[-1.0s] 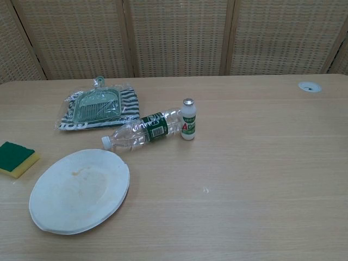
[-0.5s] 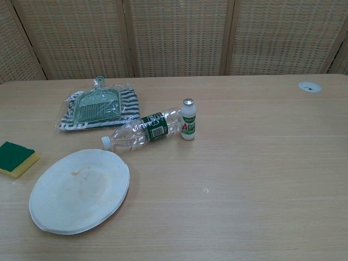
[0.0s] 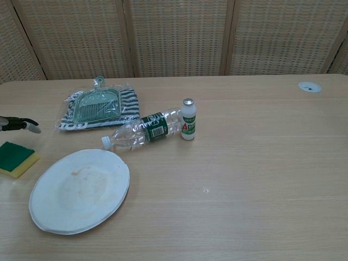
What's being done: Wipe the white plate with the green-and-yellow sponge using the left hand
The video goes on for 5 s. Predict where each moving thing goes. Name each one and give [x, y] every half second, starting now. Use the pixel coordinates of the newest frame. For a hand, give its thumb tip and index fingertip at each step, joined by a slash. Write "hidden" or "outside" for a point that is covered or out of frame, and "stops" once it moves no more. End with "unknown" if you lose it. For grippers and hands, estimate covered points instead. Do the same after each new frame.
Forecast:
green-and-yellow sponge: [14, 159] [13, 155] [11, 144] [50, 144] [75, 158] [76, 169] [72, 161] [68, 172] [70, 169] [84, 157] [88, 170]
left robot hand: [0, 158]/[40, 132] [1, 166]/[32, 143] [4, 156]/[26, 132] [42, 153]/[63, 125] [71, 165]/[86, 139] [75, 175]/[88, 149] [69, 167]/[83, 141] [68, 178]/[83, 154] [69, 174]/[83, 149] [82, 164]/[96, 139] [88, 178]/[100, 154]

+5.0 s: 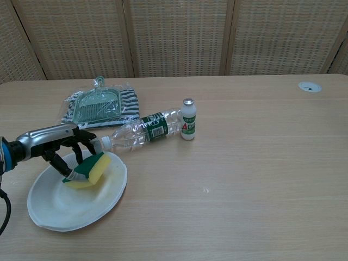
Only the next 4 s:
green-and-yellow sponge: [88, 170] [76, 148] [81, 166] [74, 151] [76, 163] [42, 131] [29, 126] [30, 138] [32, 151]
left robot hand: [88, 178]/[100, 154] [75, 154]/[86, 129] [82, 174]/[94, 149] [72, 158]/[85, 132] [77, 171]/[89, 147] [43, 138]/[54, 114] outside outside outside

